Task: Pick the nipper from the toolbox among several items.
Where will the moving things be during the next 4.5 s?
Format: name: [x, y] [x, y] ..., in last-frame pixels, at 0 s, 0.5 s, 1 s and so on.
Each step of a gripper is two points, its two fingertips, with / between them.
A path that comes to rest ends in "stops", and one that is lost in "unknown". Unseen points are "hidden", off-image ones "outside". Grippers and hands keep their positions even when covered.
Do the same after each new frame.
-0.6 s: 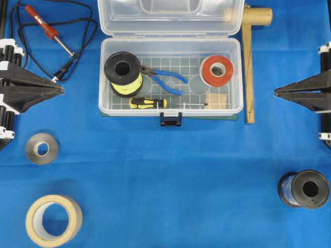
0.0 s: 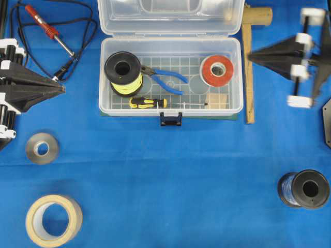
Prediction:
blue-handled nipper: [164, 80] [164, 80] [164, 80] [163, 75] [161, 68] [168, 117] [166, 166] stops
robot's right gripper: [250, 61]/[250, 57] [189, 68]/[196, 40] [168, 78]/[173, 57] [167, 74]/[169, 67] [169, 48]/[172, 40] [178, 126]/[178, 117] [176, 162]/[177, 154] [178, 166]/[180, 154] [194, 157]/[194, 123] [261, 127]/[259, 92]

